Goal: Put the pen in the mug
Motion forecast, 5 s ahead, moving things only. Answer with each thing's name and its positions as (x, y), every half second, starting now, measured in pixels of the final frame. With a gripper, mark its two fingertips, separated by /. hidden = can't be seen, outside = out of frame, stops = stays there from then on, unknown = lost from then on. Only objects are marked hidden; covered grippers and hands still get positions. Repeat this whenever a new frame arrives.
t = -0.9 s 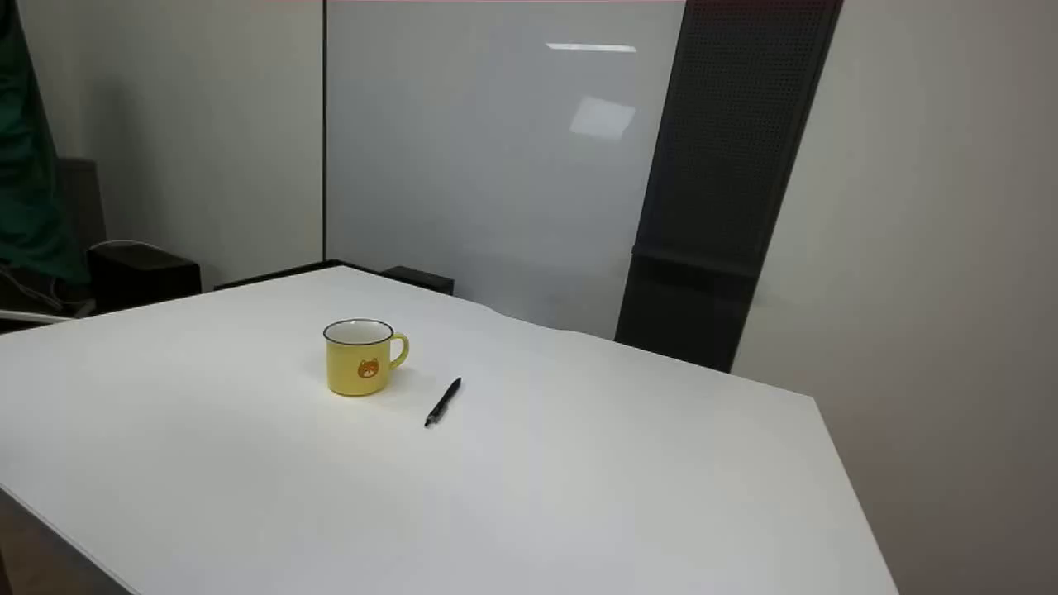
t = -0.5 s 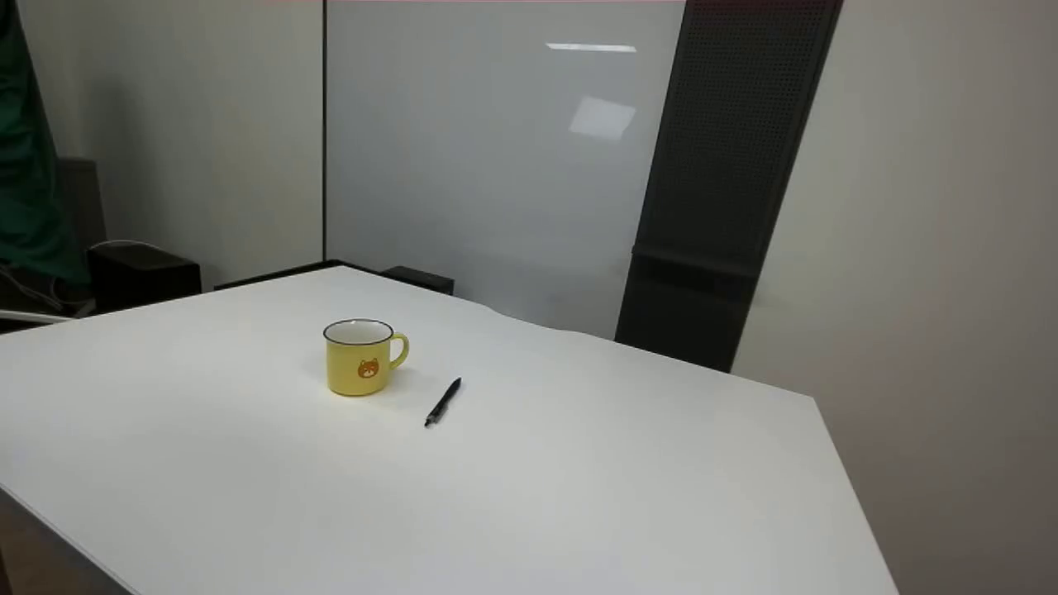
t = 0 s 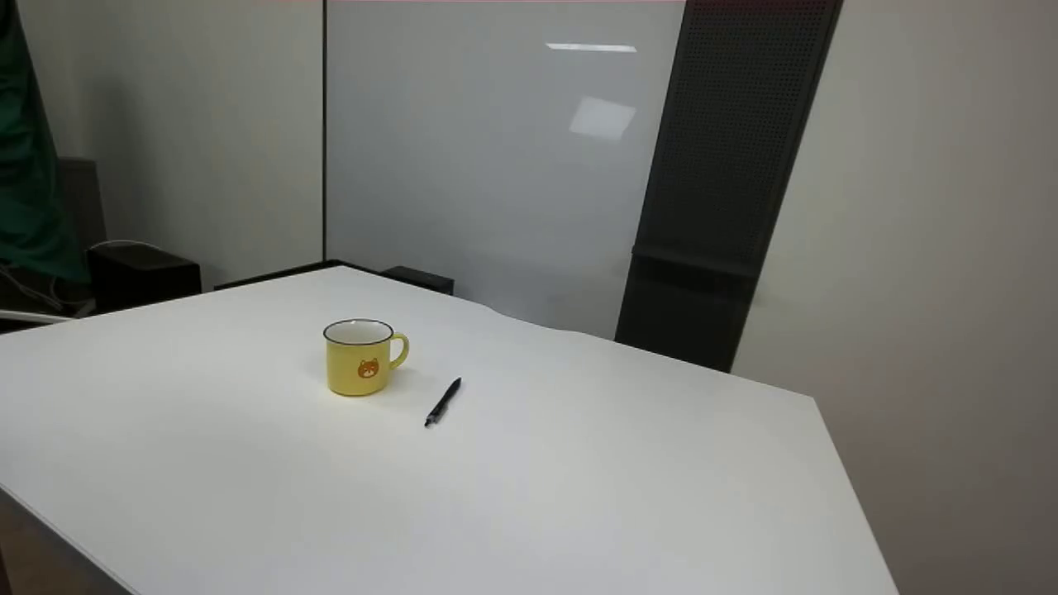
gripper: outside outside (426, 120)/(355, 95) (459, 132)/(378, 121) (489, 196)/(413, 201) (479, 243)/(409, 238) (506, 273)/(436, 274) (505, 338)/(442, 334) (483, 360)/(425, 350) (483, 365)/(425, 356) (483, 380)/(426, 372)

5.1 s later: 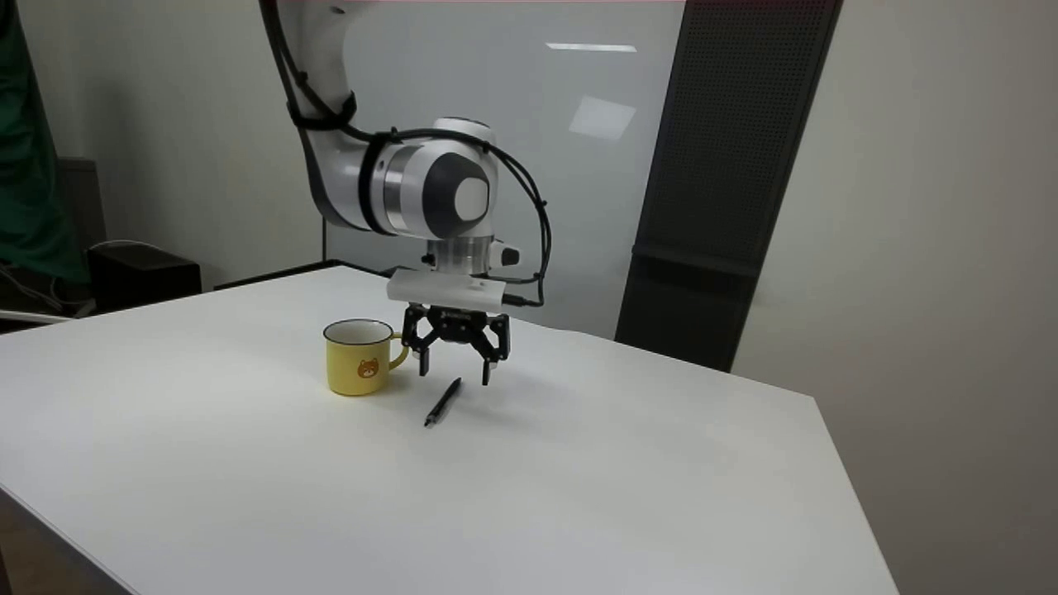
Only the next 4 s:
black pen: (443, 402) (443, 402) (450, 402) (448, 394) (422, 330) (377, 269) (358, 288) (357, 306) (353, 310)
gripper: (483, 382)/(427, 374) (477, 395)/(435, 389) (464, 396)/(451, 395) (456, 393)/(448, 392) (431, 327)/(423, 326) (385, 274)/(376, 273) (362, 296)/(353, 294) (366, 315)/(357, 313) (359, 323)/(352, 320)

